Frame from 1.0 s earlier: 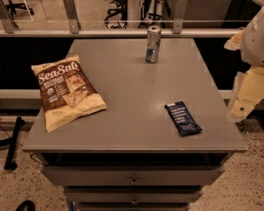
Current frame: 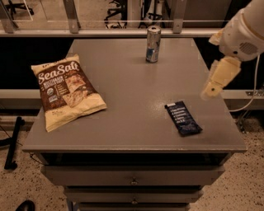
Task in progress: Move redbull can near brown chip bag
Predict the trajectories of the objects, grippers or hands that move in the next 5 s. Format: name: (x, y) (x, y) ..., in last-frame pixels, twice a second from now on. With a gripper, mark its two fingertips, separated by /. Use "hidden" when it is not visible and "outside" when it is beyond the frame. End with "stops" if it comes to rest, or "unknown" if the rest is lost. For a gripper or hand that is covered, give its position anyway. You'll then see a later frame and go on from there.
silver and blue Red Bull can: (153, 44) (153, 44) (153, 44) (153, 44) (153, 44) (154, 44) (156, 43) (157, 42) (153, 39) (143, 38) (138, 40)
robot gripper with yellow fingers: (204, 97)/(205, 86) (192, 89)/(194, 79) (180, 81)/(182, 72) (168, 73)/(172, 65) (156, 65)/(161, 57) (149, 57)/(155, 50) (151, 52)/(156, 44) (152, 46)/(156, 39) (148, 43)/(152, 35) (136, 42)/(141, 34) (132, 44)/(137, 36)

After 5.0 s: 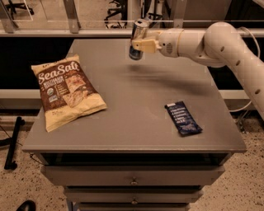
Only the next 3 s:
silver and blue Red Bull can: (138, 40) (122, 49) (106, 61) (100, 71) (98, 75) (99, 76) (99, 77)
robot gripper with yellow fingers: (132, 44)/(137, 36) (116, 55)/(122, 44) (101, 68)/(106, 54) (95, 77)/(101, 63) (94, 82)/(100, 68) (95, 85)/(100, 70) (96, 89)/(101, 73)

